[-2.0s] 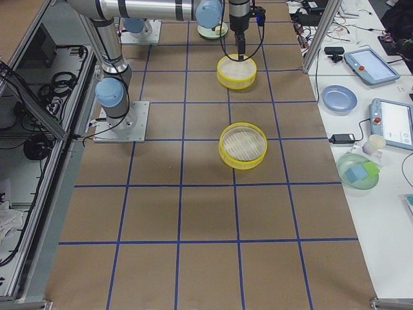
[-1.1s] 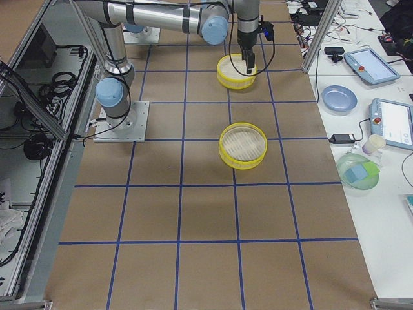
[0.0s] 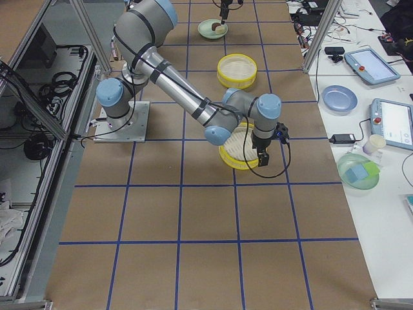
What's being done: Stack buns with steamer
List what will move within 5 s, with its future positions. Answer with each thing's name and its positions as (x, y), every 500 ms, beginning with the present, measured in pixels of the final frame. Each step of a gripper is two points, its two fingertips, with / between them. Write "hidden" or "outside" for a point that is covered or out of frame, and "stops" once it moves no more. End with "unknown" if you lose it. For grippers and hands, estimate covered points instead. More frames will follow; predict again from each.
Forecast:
yellow steamer tray: (243, 145) (243, 145) (243, 145) (243, 145) (244, 144) (246, 134) (249, 122) (250, 105) (249, 84) (247, 63) (244, 60)
white bun: (220, 30) (224, 27) (228, 25) (234, 30) (244, 42) (241, 48) (236, 52) hidden hidden hidden hidden
robot's left gripper: (221, 15)/(222, 23) (219, 26)/(220, 31) (222, 26)/(222, 28) (236, 23)/(237, 24) (245, 39)/(246, 40) (238, 55)/(240, 55) (233, 52)/(240, 55) (232, 51)/(241, 55) (237, 30)/(245, 35) (228, 8)/(234, 16) (213, 11)/(219, 19)
robot's right gripper: (255, 149)/(260, 165) (250, 154)/(255, 170) (248, 157)/(252, 170) (247, 162)/(249, 168) (249, 163)/(250, 165) (253, 158)/(253, 160) (255, 145)/(256, 147) (258, 118)/(258, 120) (256, 98)/(256, 99) (249, 78)/(249, 79) (243, 73)/(243, 74)

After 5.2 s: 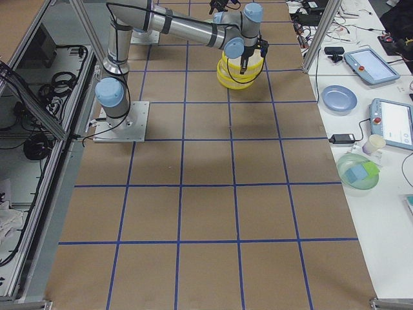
robot's left gripper: (211, 14)/(218, 22) (211, 20)/(218, 28) (214, 25)/(216, 28) (224, 15)/(225, 17) (228, 4)/(229, 5) stops
robot's right gripper: (242, 72)/(242, 73) (240, 75)/(240, 76) (239, 76)/(239, 77) (239, 75)/(239, 77) (239, 76)/(239, 77) (239, 75)/(239, 76) (240, 74)/(240, 75) (239, 74)/(239, 76) (240, 71)/(240, 78) (243, 64)/(242, 76) (241, 54)/(241, 67)

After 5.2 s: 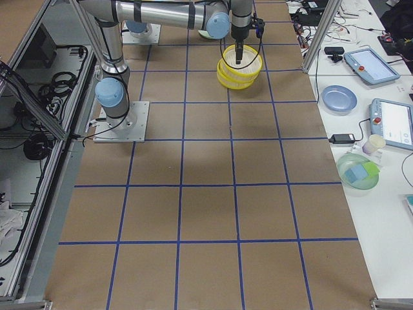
brown bun: hidden hidden hidden hidden (244, 47) (247, 55) (250, 63) (252, 68) stops
robot's left gripper: (228, 3)/(229, 4) (232, 4)/(233, 5) (242, 17)/(243, 18) (248, 35)/(249, 35) (244, 45)/(249, 45) (239, 41)/(251, 41) (236, 40)/(248, 41) (237, 14)/(245, 18) outside outside outside
robot's right gripper: (238, 51)/(238, 64) (235, 42)/(235, 55) stops

